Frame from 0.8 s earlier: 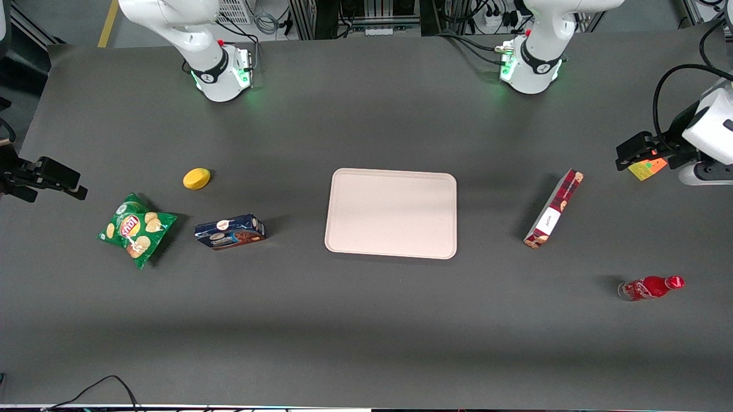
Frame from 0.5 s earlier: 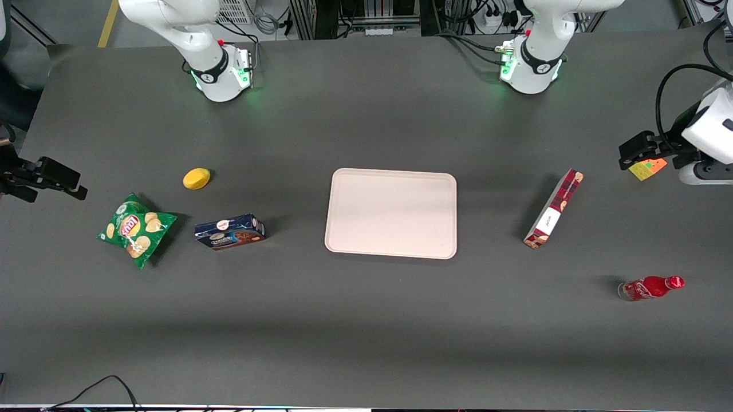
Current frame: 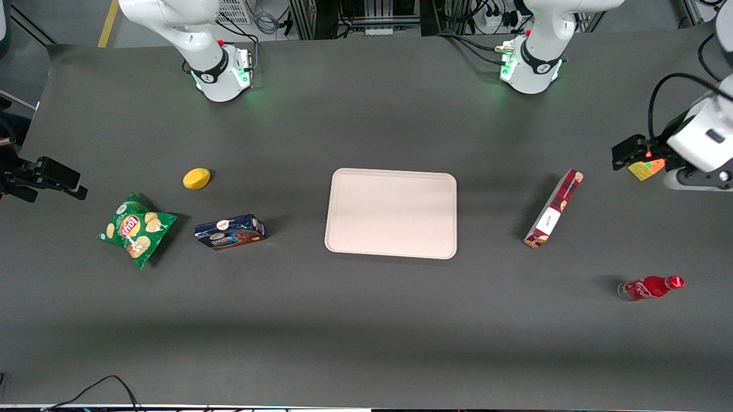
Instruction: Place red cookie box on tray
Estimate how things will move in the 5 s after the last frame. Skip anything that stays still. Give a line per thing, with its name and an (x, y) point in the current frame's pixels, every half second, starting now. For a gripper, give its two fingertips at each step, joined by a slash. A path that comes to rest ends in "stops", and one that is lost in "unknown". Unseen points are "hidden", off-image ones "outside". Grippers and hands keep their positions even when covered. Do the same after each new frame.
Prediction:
red cookie box: (554, 208) (554, 208) (554, 208) (554, 208) (554, 208) (553, 208) (556, 208) (568, 205) (553, 205) (510, 209) (467, 212)
gripper: (615, 166)/(662, 167) (584, 177)/(624, 178) (555, 190)/(590, 197) (543, 190)/(574, 202) (537, 196)/(566, 210) (537, 201)/(560, 212) (545, 206)/(552, 210) (560, 209)/(568, 213) (555, 197)/(564, 200) (480, 190)/(488, 190) (449, 209)/(457, 209)

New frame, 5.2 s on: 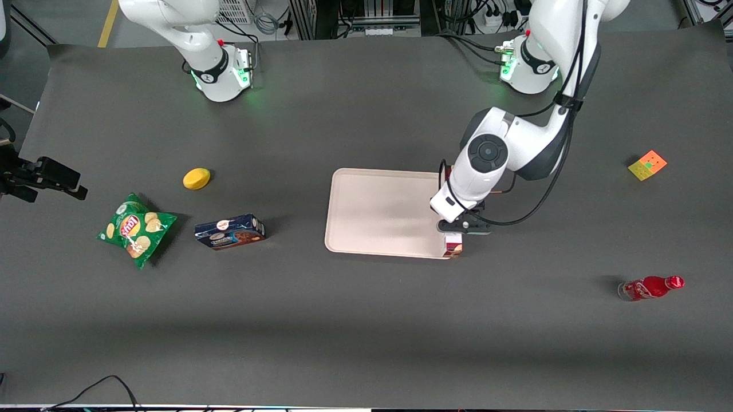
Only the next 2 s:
red cookie box: (451, 213) (444, 213) (438, 213) stops
gripper: (448, 214)/(455, 214) (438, 213)/(445, 213) (433, 213)/(440, 213) (429, 215)/(450, 215) (456, 223)/(490, 223)

